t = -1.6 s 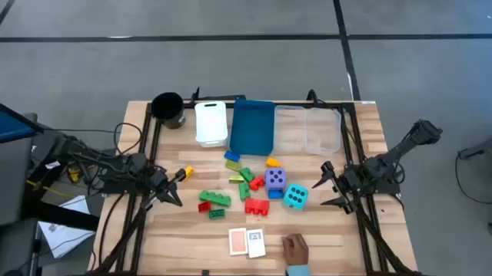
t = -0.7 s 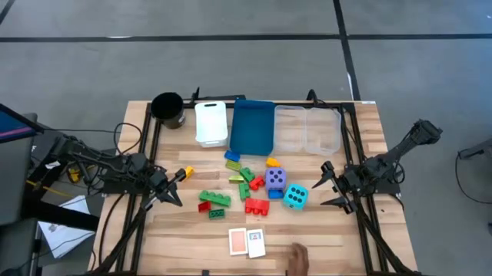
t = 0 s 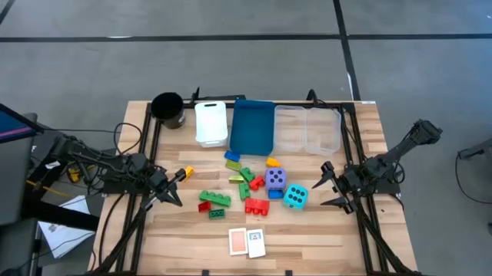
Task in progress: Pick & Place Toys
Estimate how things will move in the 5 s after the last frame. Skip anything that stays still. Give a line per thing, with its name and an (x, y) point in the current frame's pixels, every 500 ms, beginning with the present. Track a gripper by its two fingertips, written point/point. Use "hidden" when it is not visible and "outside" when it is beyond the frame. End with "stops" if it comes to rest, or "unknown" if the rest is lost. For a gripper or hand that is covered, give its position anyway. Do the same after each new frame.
robot's left gripper: (183, 206)/(183, 206) (183, 205)/(183, 205) (188, 186)/(188, 186) (191, 154)/(191, 154) (190, 145)/(190, 145) (191, 146)/(191, 146) (200, 154)/(200, 154) (201, 154)/(201, 154) (200, 150)/(200, 150) stops
robot's right gripper: (321, 205)/(312, 190) (365, 237)/(346, 232) (343, 232)/(328, 223) (316, 209)/(310, 199) (315, 208)/(308, 195) (319, 205)/(311, 189) (320, 205)/(311, 190) (312, 192)/(307, 176) (308, 175)/(307, 160) (305, 173)/(305, 159) (302, 177)/(302, 160)

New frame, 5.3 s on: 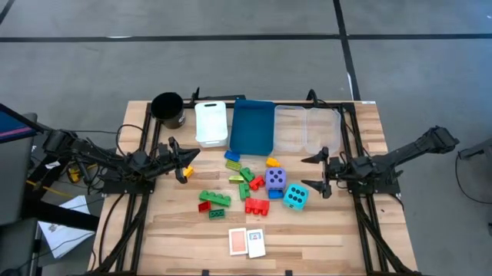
robot's left gripper: (200, 150)/(200, 150) (200, 148)/(200, 148) (201, 148)/(201, 148) (202, 154)/(202, 154) (202, 153)/(202, 153) (203, 158)/(203, 158) stops
robot's right gripper: (300, 180)/(300, 161) (302, 186)/(301, 167) (313, 198)/(313, 179) (312, 221)/(317, 199) (314, 214)/(316, 196) (305, 212)/(308, 194) (308, 210)/(310, 192) (309, 212)/(310, 193) (307, 211)/(308, 194) (301, 203)/(305, 187) (301, 200)/(307, 183)

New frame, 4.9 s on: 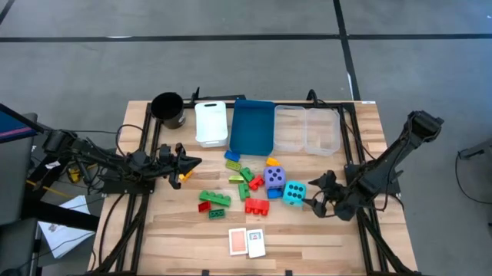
turquoise die: (294, 193) (294, 193) (294, 193) (291, 195) (290, 195) (288, 195) (287, 201) (294, 213) (323, 232) (326, 240) (328, 245)
robot's left gripper: (202, 160)/(202, 160) (202, 160)/(202, 160) (202, 160)/(202, 160) (202, 160)/(202, 160) (202, 160)/(202, 160) (202, 160)/(202, 160) (202, 160)/(202, 160) (202, 160)/(202, 160) (203, 167)/(203, 167) (202, 176)/(202, 176) (205, 176)/(205, 176)
robot's right gripper: (302, 199)/(308, 183) (300, 199)/(306, 182) (299, 199)/(305, 182) (297, 203)/(303, 186) (294, 204)/(300, 187) (293, 200)/(297, 189) (290, 196)/(291, 189) (286, 179)/(286, 178) (295, 202)/(297, 192) (307, 218)/(310, 203) (316, 210)/(320, 197)

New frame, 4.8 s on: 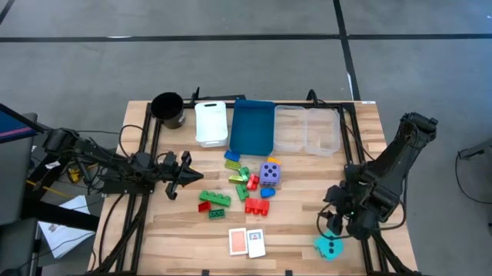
robot's left gripper: (204, 176)/(204, 176) (214, 181)/(214, 181) (221, 175)/(221, 175) (207, 145)/(207, 145) (212, 151)/(212, 151) (213, 158)/(213, 158) (213, 155)/(213, 155) (213, 159)/(213, 159) stops
robot's right gripper: (318, 213)/(323, 201) (310, 198)/(314, 186) (296, 172)/(304, 163) (287, 166)/(301, 154) (296, 175)/(305, 157) (302, 175)/(308, 157) (298, 172)/(305, 157) (296, 174)/(302, 159) (295, 164)/(302, 151) (293, 168)/(301, 153) (285, 173)/(293, 157)

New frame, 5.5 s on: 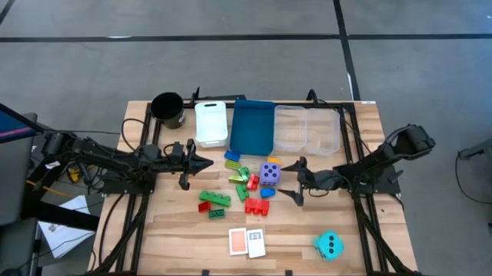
purple die: (270, 173) (269, 173) (269, 172) (266, 172) (263, 173) (260, 175) (259, 175) (259, 175) (258, 178) (254, 180) (239, 180)
small red brick: (252, 182) (252, 182) (252, 182) (251, 182) (248, 183) (245, 183) (244, 183) (244, 184) (242, 185) (237, 185) (223, 186)
small green brick: (244, 173) (244, 173) (244, 173) (242, 174) (240, 175) (238, 176) (238, 176) (237, 176) (236, 177) (231, 177) (215, 182)
small green brick: (242, 192) (242, 192) (242, 192) (242, 192) (241, 193) (240, 193) (240, 193) (239, 193) (237, 194) (232, 195) (222, 197)
lime green brick: (236, 179) (236, 179) (236, 179) (235, 179) (233, 179) (231, 179) (231, 179) (230, 179) (229, 179) (223, 179) (207, 180)
robot's right gripper: (277, 189)/(280, 170) (276, 184)/(280, 165) (275, 178)/(281, 160) (273, 191)/(273, 173) (269, 191)/(271, 173) (269, 190)/(272, 170) (264, 183)/(269, 164) (262, 181)/(265, 163) (264, 189)/(265, 170) (259, 191)/(262, 172) (242, 194)/(248, 176)

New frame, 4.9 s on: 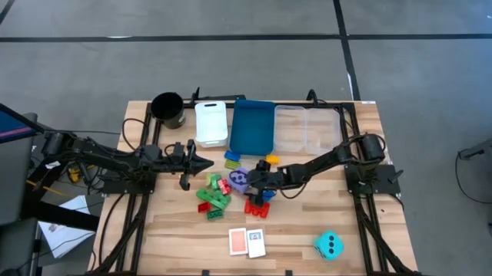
purple die: (240, 180) (236, 180) (235, 180) (236, 181) (239, 186) (239, 184) (230, 178) stops
small red brick: (224, 186) (220, 187) (220, 188) (221, 188) (221, 189) (220, 189) (213, 199) stops
small green brick: (216, 182) (212, 183) (211, 184) (211, 185) (211, 186) (211, 186) (199, 196) stops
small green brick: (222, 197) (220, 198) (220, 198) (220, 198) (220, 198) (219, 199) (208, 210) stops
lime green brick: (208, 179) (204, 182) (204, 182) (204, 183) (204, 184) (204, 184) (191, 195) stops
long green brick: (211, 199) (209, 200) (209, 200) (209, 200) (209, 200) (208, 200) (196, 215) (194, 218) stops
dark red brick: (204, 207) (203, 209) (203, 209) (203, 209) (203, 209) (202, 209) (189, 223) (186, 225) stops
dark green brick: (215, 215) (213, 215) (213, 215) (213, 215) (213, 215) (212, 216) (200, 231) (197, 234) stops
robot's left gripper: (214, 163)/(214, 163) (215, 168)/(215, 168) (215, 169)/(215, 169) (229, 179)/(229, 179) (230, 184)/(230, 184) (229, 183)/(229, 183) (228, 191)/(228, 191) (228, 190)/(228, 190) (225, 186)/(225, 186) (217, 178)/(217, 178) (221, 180)/(221, 180)
robot's right gripper: (244, 193)/(249, 175) (239, 191)/(246, 173) (237, 191)/(244, 174) (237, 191)/(245, 174) (240, 194)/(248, 177) (241, 188)/(250, 171) (243, 177)/(254, 161) (243, 186)/(252, 169) (240, 187)/(249, 169) stops

